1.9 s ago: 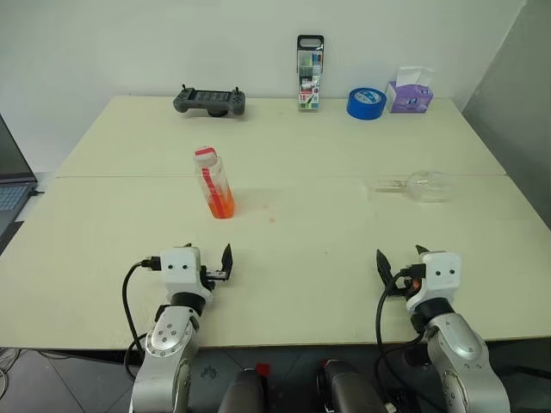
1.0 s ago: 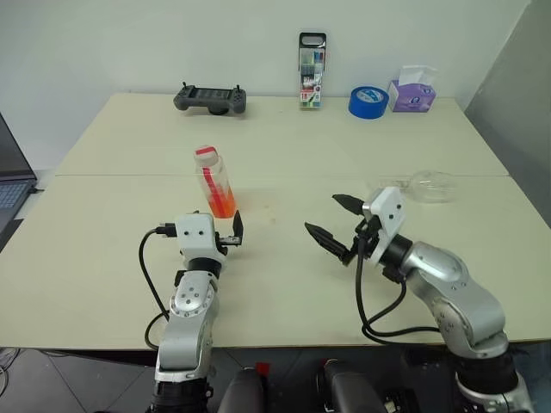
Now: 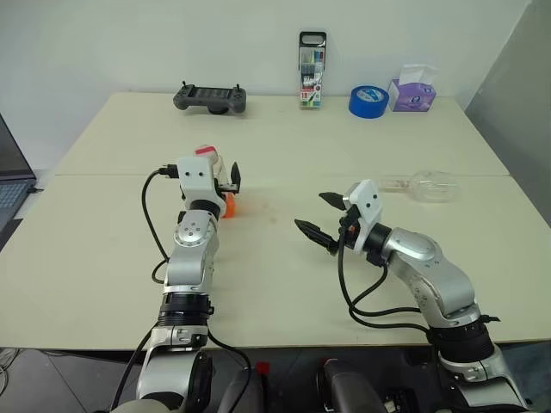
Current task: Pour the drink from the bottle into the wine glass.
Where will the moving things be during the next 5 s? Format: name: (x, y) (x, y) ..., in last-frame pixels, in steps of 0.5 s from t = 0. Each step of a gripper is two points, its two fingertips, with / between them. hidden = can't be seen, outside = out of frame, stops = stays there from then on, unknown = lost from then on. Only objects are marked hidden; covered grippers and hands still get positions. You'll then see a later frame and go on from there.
clear bottle with orange drink: (215, 184) (220, 183) (236, 183) (273, 185) (291, 193) (310, 201) (316, 208) (311, 210) (308, 211) (314, 214) (320, 215)
white bottle cap with red stripe: (205, 156) (212, 155) (231, 154) (273, 155) (293, 163) (314, 171) (320, 177) (312, 178) (311, 179) (317, 182) (323, 183)
left gripper: (198, 163)/(236, 162) (203, 164)/(232, 163) (221, 164)/(247, 166) (263, 166)/(288, 175) (283, 175)/(308, 186) (304, 183)/(328, 197) (311, 190)/(334, 206) (307, 191)/(330, 207) (306, 191)/(328, 207) (311, 194)/(334, 210) (318, 192)/(342, 208)
right gripper: (294, 220)/(319, 194) (295, 221)/(320, 195) (291, 201)/(318, 178) (279, 161)/(315, 143) (291, 171)/(318, 151) (303, 180)/(322, 159) (305, 191)/(320, 164) (292, 189)/(320, 166) (290, 186)/(324, 168) (297, 189)/(318, 170) (304, 191)/(315, 169)

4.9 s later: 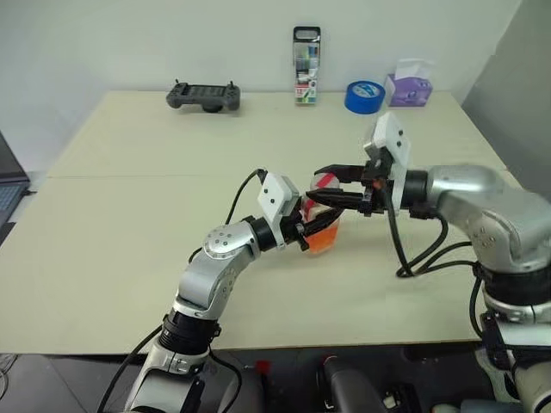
clear bottle with orange drink: (322, 215) (314, 214) (310, 212) (309, 209) (309, 208) (309, 206) (309, 203) (313, 209) (311, 208) stops
white bottle cap with red stripe: (325, 183) (316, 183) (313, 180) (313, 178) (313, 178) (313, 174) (313, 169) (316, 178) stops
left gripper: (319, 193)/(343, 209) (312, 190)/(336, 205) (308, 188)/(331, 203) (307, 187)/(330, 201) (307, 185)/(330, 200) (308, 182)/(330, 197) (308, 178)/(331, 193) (311, 185)/(333, 200) stops
right gripper: (306, 194)/(314, 173) (300, 181)/(320, 152) (299, 175)/(333, 155) (295, 183)/(335, 168) (295, 184)/(328, 171) (300, 181)/(321, 166) (304, 181)/(313, 157) (303, 156)/(321, 129) (301, 163)/(330, 147) (294, 171)/(331, 162) (290, 168)/(330, 161)

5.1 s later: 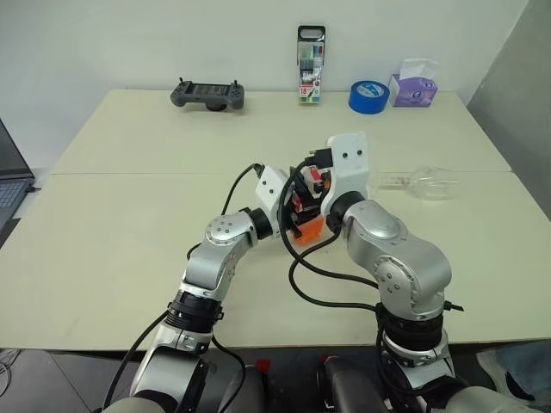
clear bottle with orange drink: (309, 206) (314, 209) (315, 209) (310, 208) (309, 208) (308, 206) (312, 193) (232, 176) (214, 168) (167, 168) (163, 174)
white bottle cap with red stripe: (315, 176) (319, 180) (319, 180) (316, 180) (315, 179) (314, 178) (319, 166) (304, 176) (291, 207) (306, 204) (308, 204)
left gripper: (307, 184)/(330, 199) (312, 186)/(335, 202) (313, 187)/(336, 202) (307, 185)/(330, 200) (307, 185)/(329, 200) (307, 184)/(329, 200) (309, 173)/(332, 187) (221, 156)/(246, 162) (201, 148)/(226, 152) (149, 148)/(176, 149) (145, 154)/(182, 154)
right gripper: (290, 167)/(330, 161) (301, 176)/(330, 167) (306, 183)/(333, 172) (305, 185)/(334, 174) (298, 187)/(335, 173) (300, 176)/(331, 167) (309, 160)/(332, 154) (343, 133)/(380, 127) (307, 179)/(341, 161) (276, 218)/(307, 194) (278, 217)/(308, 194)

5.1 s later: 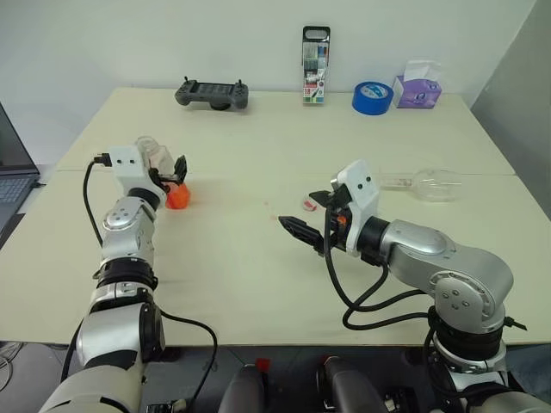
clear wine glass: (416, 185) (416, 185) (416, 185) (416, 185) (400, 181) (319, 163) (266, 162) (267, 179) (268, 185) stops
left gripper: (144, 155)/(183, 155) (202, 182)/(237, 191) (260, 210)/(291, 228) (279, 211)/(308, 233) (274, 213)/(304, 234) (230, 221)/(265, 236) (202, 226)/(239, 237) (205, 227)/(242, 237) (210, 227)/(245, 237) (209, 227)/(245, 231) (193, 210)/(231, 213)
right gripper: (278, 217)/(308, 194) (327, 199)/(355, 194) (375, 181)/(402, 193) (395, 175)/(413, 186) (386, 176)/(396, 179) (311, 173)/(321, 173) (261, 178)/(272, 177) (261, 193)/(272, 191) (251, 219)/(275, 202) (283, 236)/(306, 212) (317, 223)/(337, 189)

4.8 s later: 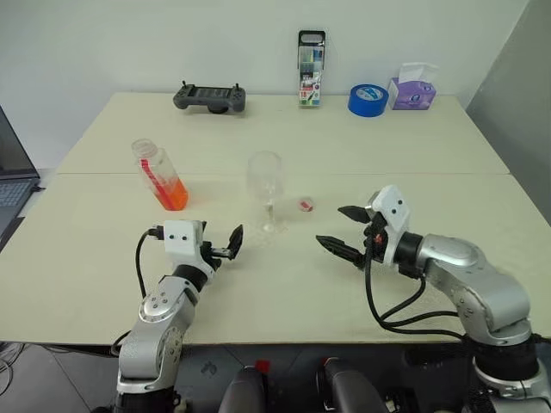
clear bottle with orange drink: (163, 175) (163, 175) (163, 175) (163, 175) (163, 175) (163, 174) (187, 134) (219, 115) (230, 117) (232, 115) (234, 114)
left gripper: (206, 221)/(242, 225) (175, 194)/(214, 195) (148, 173)/(190, 172) (138, 163)/(181, 162) (143, 155)/(184, 155) (144, 149)/(179, 148) (175, 113)/(202, 117) (222, 109)/(237, 98) (245, 126)/(253, 100) (250, 131)/(260, 103) (251, 134)/(263, 106)
right gripper: (315, 237)/(337, 209) (319, 202)/(336, 160) (320, 180)/(335, 129) (321, 178)/(336, 129) (324, 178)/(340, 130) (329, 176)/(348, 128) (332, 186)/(362, 149) (326, 199)/(361, 170) (320, 203)/(353, 173) (317, 204)/(349, 174) (317, 206)/(348, 176)

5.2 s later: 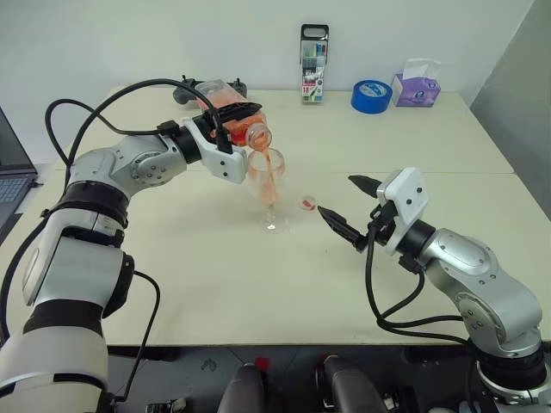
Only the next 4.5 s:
clear bottle with orange drink: (232, 114) (230, 109) (226, 108) (226, 108) (222, 102) (196, 129) (170, 156) (154, 172) stops
left gripper: (251, 134)/(263, 106) (248, 131)/(260, 102) (245, 129)/(257, 100) (244, 128)/(257, 99) (235, 108)/(245, 82) (197, 124)/(214, 108) (159, 140)/(182, 135) (135, 151)/(164, 153) (130, 160)/(164, 161) (124, 169)/(165, 170)
right gripper: (317, 206)/(348, 176) (316, 208)/(346, 178) (316, 211)/(345, 180) (313, 206)/(343, 176) (300, 193)/(330, 157) (280, 176)/(309, 142) (261, 159)/(289, 126) (260, 147)/(287, 116) (286, 145)/(312, 114) (312, 142)/(337, 111)

